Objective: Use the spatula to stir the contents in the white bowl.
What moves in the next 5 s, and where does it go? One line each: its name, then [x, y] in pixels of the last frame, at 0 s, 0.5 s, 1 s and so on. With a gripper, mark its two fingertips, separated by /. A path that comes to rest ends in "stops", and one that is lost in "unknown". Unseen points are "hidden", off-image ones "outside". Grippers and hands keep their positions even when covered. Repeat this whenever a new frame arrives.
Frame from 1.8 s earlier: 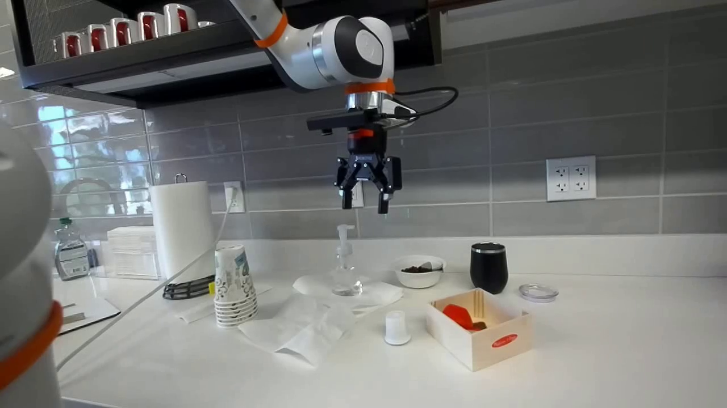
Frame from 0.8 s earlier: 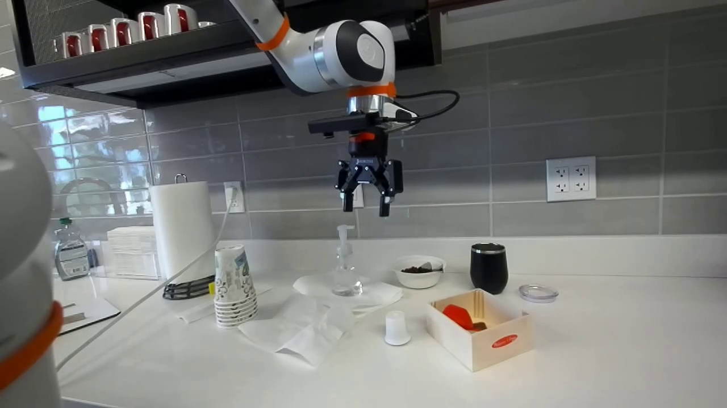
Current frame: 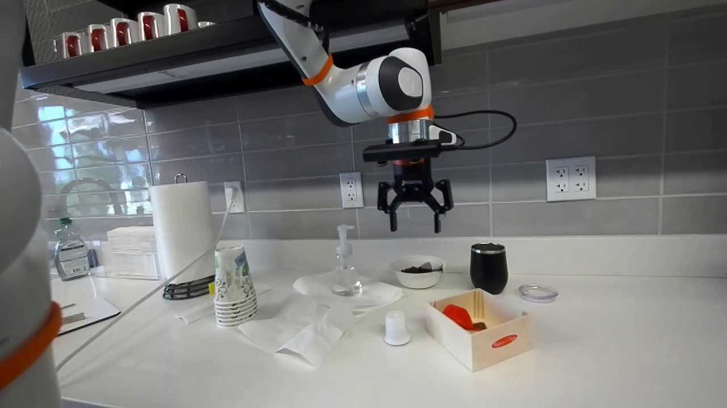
small pale spatula: [431, 267] [431, 267] [431, 267] [431, 267] [432, 267] [433, 267] [433, 264] [434, 260] [428, 259] [421, 259] [417, 259]
gripper: [437, 231]/[396, 231] [457, 241]/[417, 242] [456, 261]/[419, 261] [454, 274]/[421, 274] [444, 283]/[433, 283] [439, 280]/[438, 280] [439, 270]/[438, 270] [440, 260]/[439, 260] [430, 265]/[428, 265] [425, 264]/[423, 265] [415, 259]/[414, 259]

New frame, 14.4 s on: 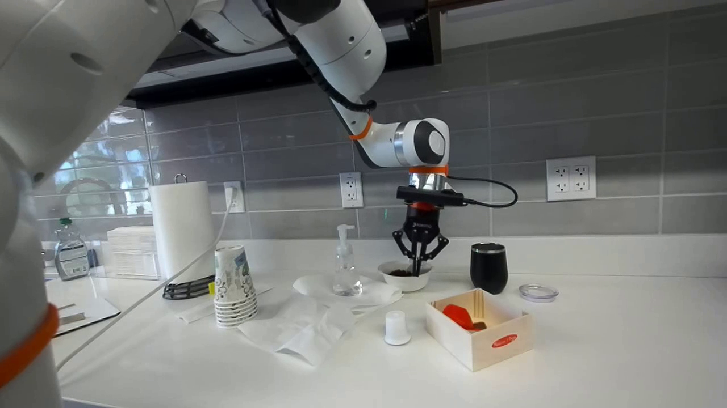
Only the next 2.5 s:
gripper: [418, 276]/[416, 276] [421, 281]/[409, 279] [433, 278]/[400, 273] [436, 280]/[398, 273] [434, 271]/[397, 263] [425, 266]/[388, 260]

